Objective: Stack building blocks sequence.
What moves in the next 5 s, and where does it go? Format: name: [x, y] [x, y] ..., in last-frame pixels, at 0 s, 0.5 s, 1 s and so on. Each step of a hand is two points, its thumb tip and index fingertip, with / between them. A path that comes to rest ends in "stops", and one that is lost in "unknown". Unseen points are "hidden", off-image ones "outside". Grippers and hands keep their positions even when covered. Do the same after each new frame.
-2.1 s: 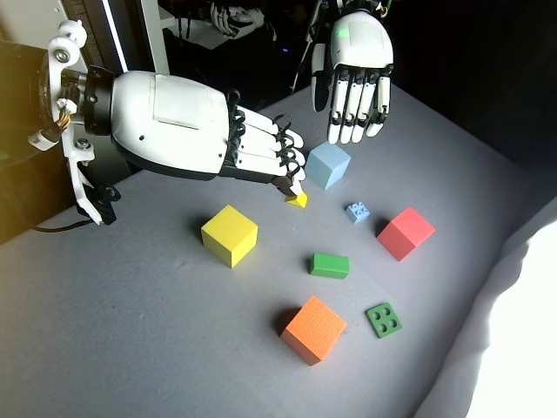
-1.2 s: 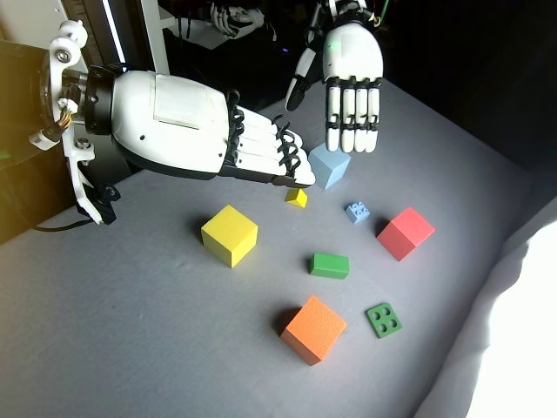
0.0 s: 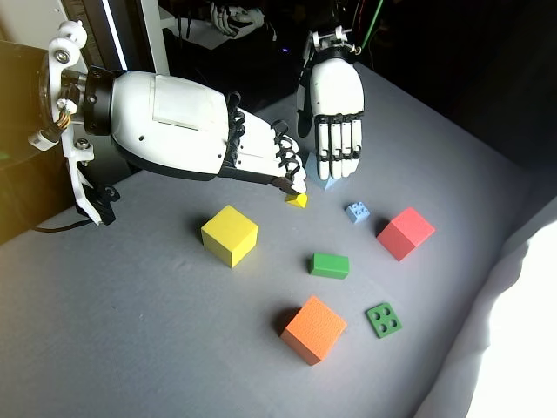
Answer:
light blue cube: [328, 165] [327, 165] [326, 164] [323, 162] [322, 159] [326, 166] [342, 174] [361, 182] [375, 195] [398, 205] [407, 210]
left robot hand: [259, 150]/[295, 152] [259, 151]/[293, 154] [260, 152]/[290, 155] [261, 153]/[286, 157] [261, 153]/[285, 159] stops
right robot hand: [302, 137]/[324, 179] [309, 140]/[329, 183] [313, 143]/[330, 184] [316, 146]/[329, 184] [317, 145]/[325, 180] [321, 151]/[328, 188] [337, 158]/[346, 198] [356, 164]/[367, 207] [370, 176]/[383, 221] [390, 186]/[409, 231] [398, 191]/[418, 237]

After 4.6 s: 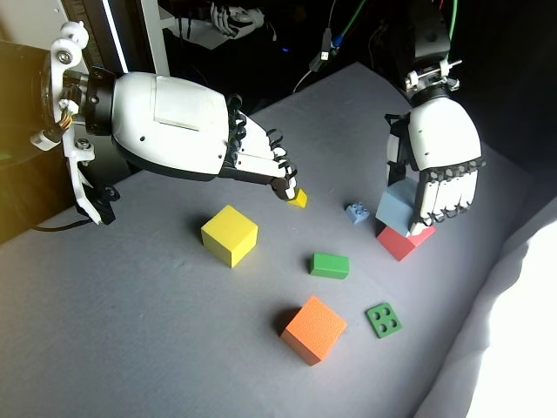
light blue cube: [403, 207] [408, 211] [414, 214] [422, 214] [426, 214] [429, 216] stops
right robot hand: [394, 188]/[414, 233] [399, 192]/[419, 237] [405, 196]/[425, 241] [411, 196]/[433, 241] [415, 197]/[436, 242] [417, 199]/[439, 243] [418, 200]/[441, 244] [413, 204]/[445, 249] [400, 210]/[452, 256] [390, 211]/[452, 259] [383, 209]/[461, 258]

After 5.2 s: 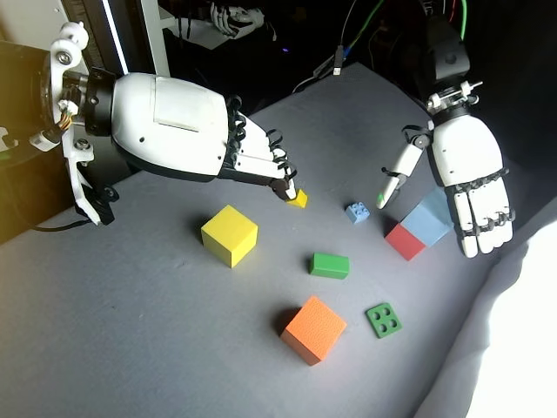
left robot hand: [259, 156]/[281, 162] [242, 156]/[286, 168] [225, 190]/[282, 216] [225, 198]/[290, 226] [226, 202]/[293, 228] [225, 207]/[294, 232] [226, 211]/[292, 231] [227, 216]/[281, 230] [228, 218]/[271, 229] [255, 229]/[292, 239] [293, 243]/[330, 256]
right robot hand: [379, 207]/[471, 256] [366, 187]/[460, 238] [322, 158]/[401, 216] [295, 135]/[357, 192] [277, 108]/[317, 165] [267, 88]/[286, 142] [267, 82]/[277, 131] [269, 84]/[277, 133] [270, 84]/[278, 133] [270, 85]/[279, 133] [272, 87]/[283, 134]

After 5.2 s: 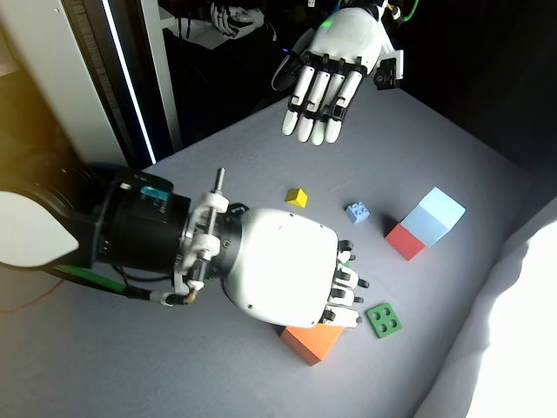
left robot hand: [310, 250]/[347, 263] [332, 280]/[368, 292] [339, 297]/[379, 317] [338, 299]/[376, 323] [338, 299]/[376, 324] [338, 298]/[377, 325] [339, 289]/[385, 333] [342, 257]/[407, 342] [322, 236]/[408, 302] [303, 215]/[408, 262] [292, 202]/[409, 239]
right robot hand: [274, 88]/[286, 134] [271, 87]/[278, 138] [271, 89]/[278, 140] [272, 90]/[280, 140] [272, 91]/[280, 141] [274, 93]/[281, 141] [277, 95]/[282, 142] [277, 96]/[281, 142] [275, 95]/[279, 142] stops

